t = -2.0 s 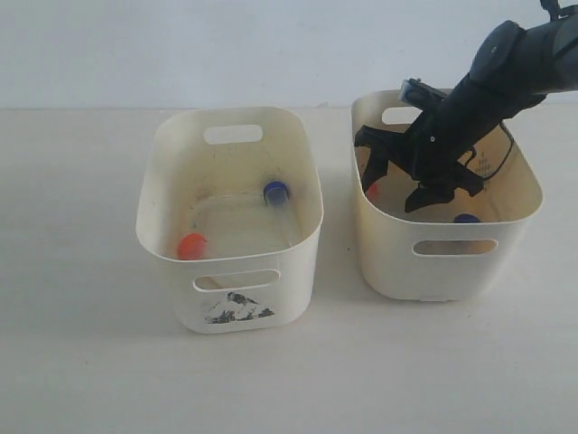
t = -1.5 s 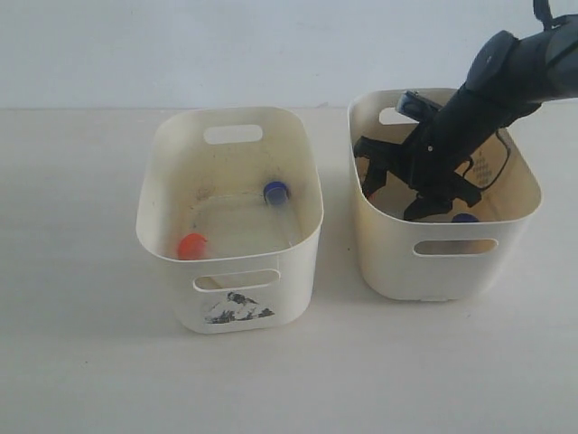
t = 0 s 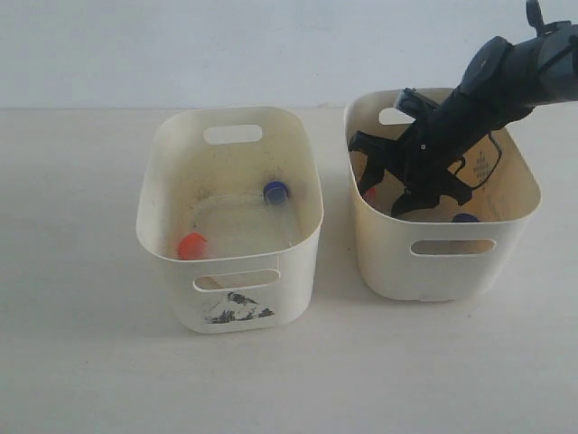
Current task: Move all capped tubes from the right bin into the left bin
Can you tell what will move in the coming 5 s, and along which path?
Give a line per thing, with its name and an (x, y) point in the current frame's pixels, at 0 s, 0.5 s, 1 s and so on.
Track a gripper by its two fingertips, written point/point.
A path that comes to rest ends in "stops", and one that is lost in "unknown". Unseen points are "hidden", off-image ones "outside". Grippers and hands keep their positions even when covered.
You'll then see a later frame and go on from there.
clear tube with orange cap: (372, 211) (372, 209) (369, 207) (363, 207) (354, 211) (356, 217) (367, 222) (373, 198) (369, 156) (305, 191) (240, 225)
clear tube with blue cap: (462, 237) (462, 237) (459, 236) (453, 233) (444, 229) (433, 230) (415, 230) (415, 243) (419, 244) (427, 246) (434, 248)
plain cream bin: (440, 195) (440, 196) (438, 196) (429, 194) (413, 191) (409, 194) (417, 199) (422, 207) stops
robot's right gripper: (359, 197)/(396, 214) (360, 190)/(397, 208) (357, 190)/(395, 207) (347, 186)/(383, 204) (342, 204)/(369, 212) (345, 208)/(366, 213) (352, 208)/(374, 212) (354, 188)/(377, 191) (369, 121)/(393, 121) (280, 60)/(307, 66) (206, 112)/(252, 109)

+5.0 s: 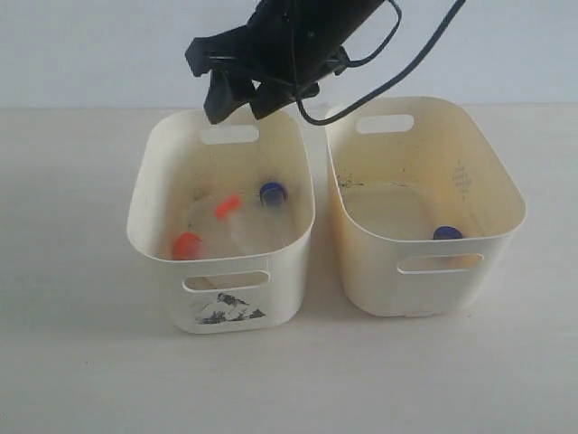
clear tube with orange cap: (240, 225) (228, 226) (215, 227) (208, 227) stops
robot's right gripper: (206, 112)/(252, 109) (347, 64)/(347, 64) (379, 73)/(379, 73) (442, 168)/(442, 168) (433, 214)/(433, 214) (426, 224)/(427, 224) (423, 250)/(424, 250) (396, 256)/(453, 249) (397, 255)/(454, 249) (389, 251)/(479, 243) (388, 279)/(476, 270)

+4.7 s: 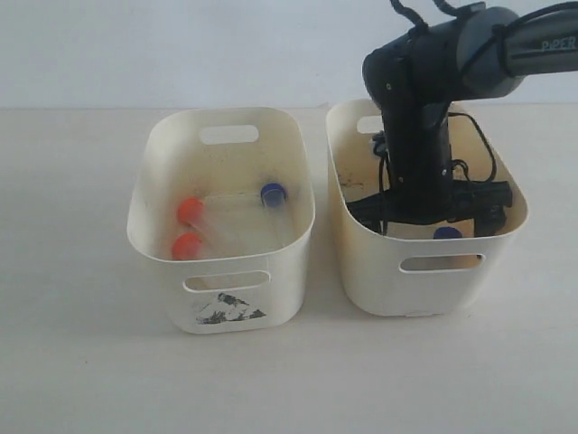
clear tube with blue cap: (434, 248) hidden hidden hidden (397, 133) (308, 77) (243, 138) (237, 227) (238, 244) stops
robot's right gripper: (389, 263)/(479, 254) (376, 284)/(465, 281) (382, 282)/(434, 283) (392, 281)/(421, 281) (389, 232)/(419, 230) (294, 53)/(329, 66) (183, 129)/(234, 122) (285, 138)/(286, 138) (300, 101)/(301, 101) (301, 74)/(302, 73) outside

